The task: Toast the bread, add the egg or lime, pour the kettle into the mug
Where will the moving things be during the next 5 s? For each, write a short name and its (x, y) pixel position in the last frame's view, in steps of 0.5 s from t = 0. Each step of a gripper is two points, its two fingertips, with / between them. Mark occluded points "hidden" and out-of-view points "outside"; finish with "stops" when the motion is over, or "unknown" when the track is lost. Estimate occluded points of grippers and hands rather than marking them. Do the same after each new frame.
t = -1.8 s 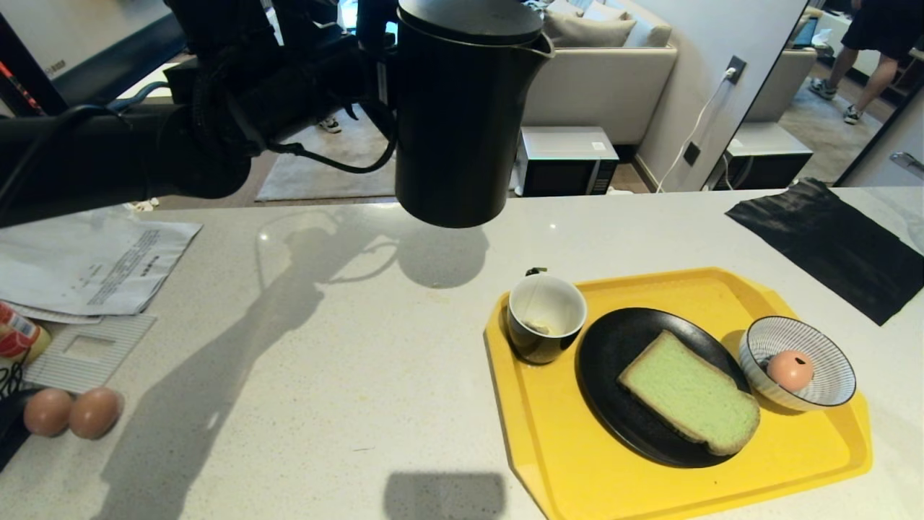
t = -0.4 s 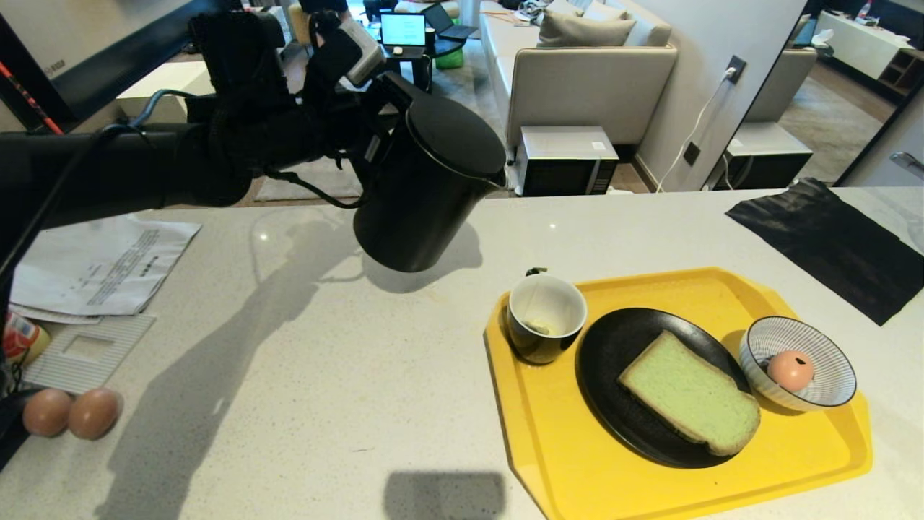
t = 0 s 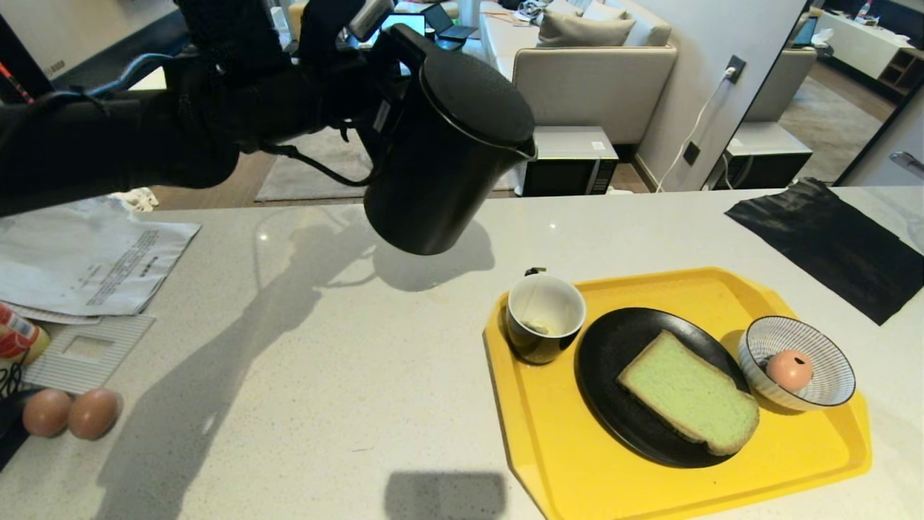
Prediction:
black electric kettle: (445, 144) (441, 107) (437, 90) (429, 79) (427, 76) (426, 74) (427, 77) (438, 105) (430, 140) (427, 161) (443, 164)
robot's left gripper: (395, 60)/(409, 73) (383, 7)/(399, 22) outside outside outside outside outside (372, 3)/(389, 17) (393, 65)/(406, 81) (392, 67)/(405, 84) (406, 66)/(419, 82)

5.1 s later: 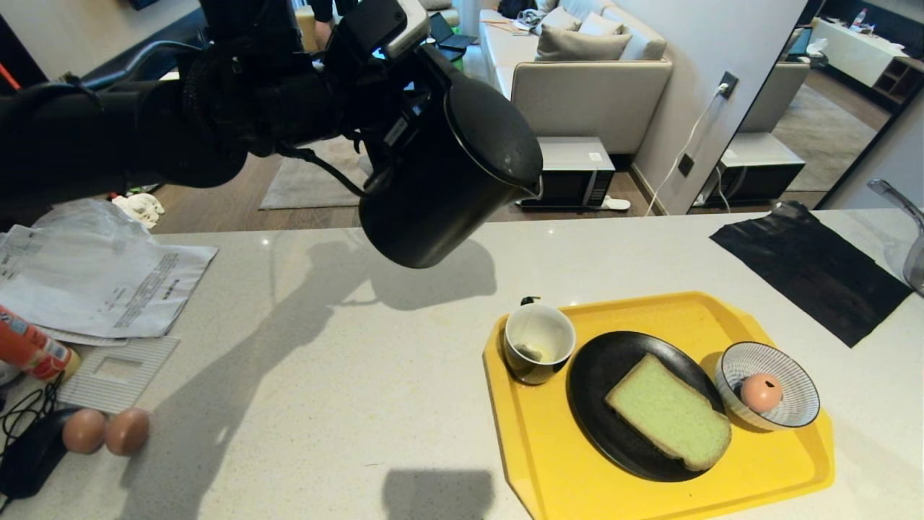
black electric kettle: (448, 166) (452, 195) (459, 207) (466, 217) (474, 228) (471, 232) (469, 236) (470, 241) (463, 253) (431, 224) (398, 195)
robot's left gripper: (412, 71)/(424, 87) (430, 102)/(440, 119) (444, 116)/(452, 134) (464, 124)/(470, 142) (480, 135)/(484, 154) (487, 147)/(488, 165) (484, 144)/(486, 163) (485, 146)/(488, 165) (458, 152)/(463, 172) (403, 144)/(413, 163) (351, 103)/(371, 116)

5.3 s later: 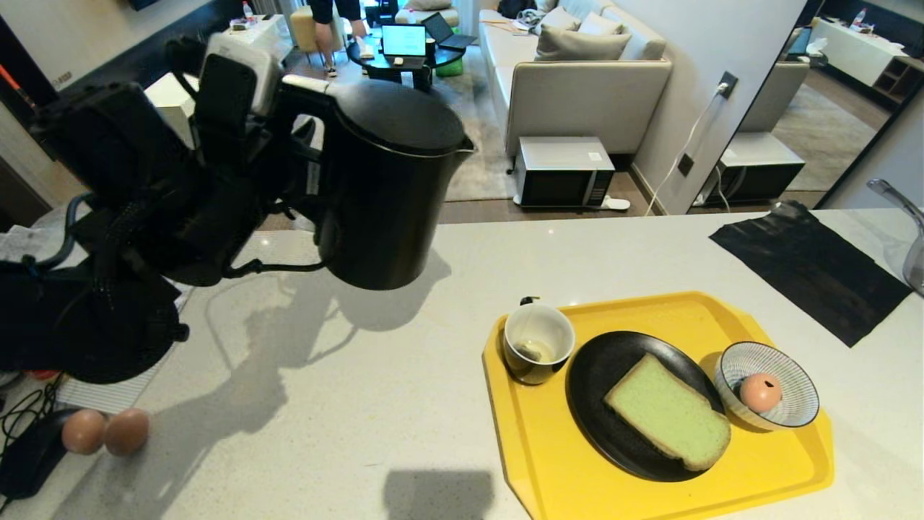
black electric kettle: (381, 179) (340, 200) (358, 236) (372, 263) (379, 258) (382, 260) (383, 260) (381, 258) (380, 256) (380, 251) (381, 247)
robot's left gripper: (288, 109)/(310, 117) (248, 158)/(268, 160) (285, 214)/(301, 214) (302, 226)/(317, 227) (317, 229)/(330, 230) (319, 227)/(333, 228) (321, 225)/(335, 226) (318, 223)/(332, 224) (317, 223)/(331, 224) (316, 220)/(330, 220) (317, 211)/(331, 212)

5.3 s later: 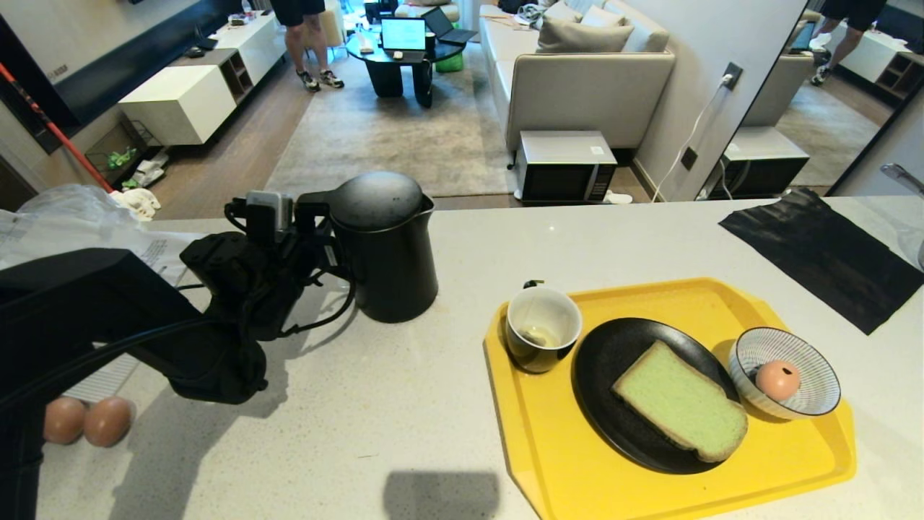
black electric kettle: (381, 244) (383, 244) (385, 245) (391, 247) (403, 248) stops
robot's left gripper: (318, 210)/(332, 211) (317, 206)/(332, 208) (319, 205)/(334, 207) (312, 214)/(349, 219) (314, 254)/(368, 268) (298, 243)/(367, 267) (277, 221)/(280, 222) (162, 104)/(165, 104) outside outside outside

